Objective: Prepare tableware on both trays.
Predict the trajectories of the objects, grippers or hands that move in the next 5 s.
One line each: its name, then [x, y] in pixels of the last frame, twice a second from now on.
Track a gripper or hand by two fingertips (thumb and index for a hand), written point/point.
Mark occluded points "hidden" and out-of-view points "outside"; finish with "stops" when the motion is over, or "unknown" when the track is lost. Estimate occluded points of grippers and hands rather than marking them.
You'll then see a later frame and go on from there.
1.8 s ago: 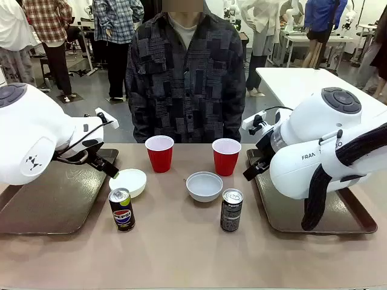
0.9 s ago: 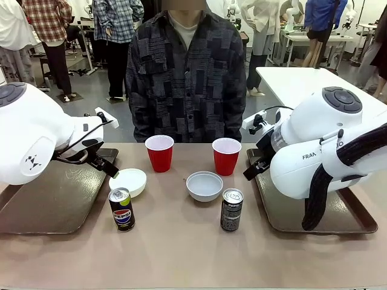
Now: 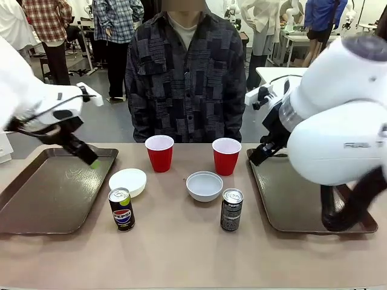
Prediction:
hand on the left: outside outside outside outside outside outside outside outside [137, 135]/[134, 140] [128, 130]/[122, 139] [134, 182]/[105, 203]
robot's left gripper: [98, 165]/[77, 151] [63, 180]/[44, 164] [63, 180]/[43, 164] [58, 161]/[42, 160] [18, 129]/[13, 148] outside outside outside stops
robot's right gripper: [277, 148]/[254, 164] [309, 169]/[279, 188] [309, 167]/[279, 186] [310, 165]/[287, 167] [382, 147]/[373, 127] outside outside outside outside outside outside

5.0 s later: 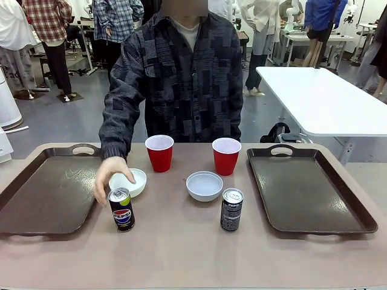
black and lime Pepsi can: [122, 210] [141, 164] [159, 119] [176, 81] [144, 92] [83, 136] [49, 167] stops
light gray bowl: [204, 186] [204, 186] [204, 186] [204, 186] [204, 186] [204, 186] [205, 185] [206, 183] [206, 181] [215, 174] [238, 157]
hand on the left: [134, 182]/[105, 203] [148, 137]/[135, 158] [161, 91]/[166, 114] [177, 58]/[189, 77] [153, 72]/[152, 85] [94, 122]/[77, 127] [52, 155]/[34, 156] [51, 149]/[38, 149] outside outside outside
robot's right gripper: outside [350, 142]/[318, 124] [295, 147]/[262, 142] [274, 149]/[244, 144] [270, 154]/[241, 151] [241, 184]/[214, 184] [225, 184]/[223, 184] [224, 182]/[221, 182] [222, 181]/[221, 182] [226, 168]/[225, 168] [253, 151]/[251, 151]

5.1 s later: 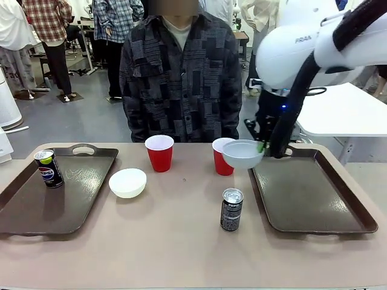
light gray bowl: [243, 154] [283, 164] [314, 169] [316, 181] [318, 193] [319, 199] [316, 199] [307, 202] stops
red plastic cup: [226, 156] [226, 156] [226, 156] [254, 154] [283, 152] [295, 156] [298, 163] stops
hand on the right: outside [218, 132]/[221, 135] [218, 151]/[241, 159] [242, 152]/[269, 158] [267, 154]/[297, 156] [280, 149]/[305, 149] [291, 130]/[296, 127] outside outside outside outside
robot's right gripper: [261, 152]/[259, 152] [301, 162]/[300, 162] [332, 167]/[331, 167] [326, 167]/[325, 167] [325, 177]/[324, 177] [341, 191]/[340, 191] [333, 196]/[332, 196] [330, 200]/[315, 201] [329, 199]/[314, 201] [345, 194]/[320, 195] [362, 178]/[330, 177]

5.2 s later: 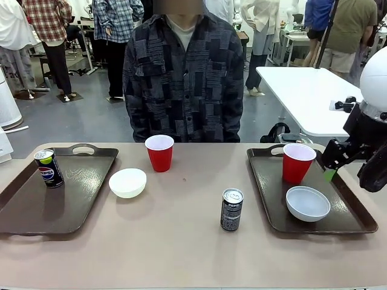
red plastic cup: [160, 153] [160, 153] [160, 153] [160, 153] [161, 155] [166, 141] [183, 72] [179, 72] [156, 119] [123, 147] [85, 163]
hand on the left: outside outside outside [160, 137]/[148, 147] [170, 147]/[147, 160] [171, 135]/[160, 146] [167, 74]/[199, 84] [167, 75]/[192, 81] [159, 112]/[151, 124] [136, 141]/[112, 147] [103, 163]/[75, 156]
robot's left gripper: outside outside outside [39, 138]/[7, 143] [75, 149]/[43, 150] [99, 153]/[69, 155] [104, 165]/[73, 166] [105, 164]/[75, 165] [117, 165]/[91, 165] [98, 174]/[70, 172] [73, 187]/[42, 182]
robot's right gripper: [360, 181]/[329, 180] [360, 182]/[328, 181] [359, 179]/[329, 174] outside outside outside outside stops

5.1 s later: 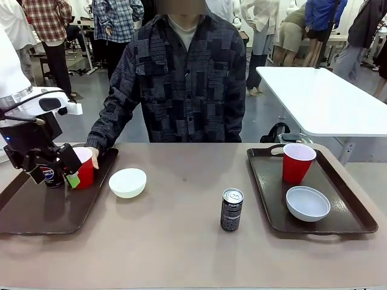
black and silver Pepsi can: [232, 210] [232, 210] [232, 210] [232, 210] [232, 210] [232, 210] [232, 210] [232, 210] [232, 210] [232, 210] [216, 187]
white bowl: [128, 183] [128, 183] [128, 183] [128, 183] [129, 183] [130, 182] [129, 182] [116, 183] [66, 180] [27, 171] [23, 169]
hand on the left: [97, 168]/[68, 158] [82, 127]/[82, 133] outside outside outside outside outside outside outside outside outside
hand on the right: outside outside outside outside outside outside outside [217, 145]/[221, 153] [222, 194]/[247, 206] [219, 203]/[240, 215] [208, 175]/[226, 192]
robot's left gripper: [74, 186]/[43, 182] [88, 177]/[56, 175] [113, 174]/[84, 174] [124, 177]/[96, 177] [124, 186]/[106, 186] [119, 186]/[114, 186] [118, 183]/[117, 183] [104, 183]/[103, 183] [44, 184]/[43, 184] [9, 173]/[7, 174] [6, 172]/[4, 172]

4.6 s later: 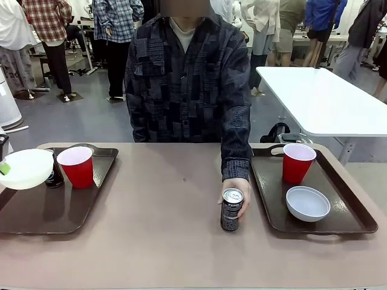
black and silver Pepsi can: [232, 210] [212, 181] [186, 89] [220, 114] [252, 142] [272, 170] stops
white bowl: [23, 169] [23, 169] [31, 176] [40, 189] [46, 200] [45, 204] stops
hand on the right: [219, 203]/[240, 215] [206, 169]/[223, 186] [195, 86]/[173, 94] [217, 110]/[216, 117] [239, 138]/[256, 142] [258, 165]/[274, 164] [245, 141]/[252, 144] outside outside outside outside
robot's left gripper: [6, 172]/[4, 172] [6, 172]/[4, 172] [16, 178]/[14, 178] [26, 193]/[24, 193] [35, 200]/[29, 199] [39, 199]/[26, 198] [42, 193]/[16, 190] [35, 181]/[5, 175] [32, 178]/[1, 172] [32, 178]/[2, 172] [36, 143]/[21, 153]

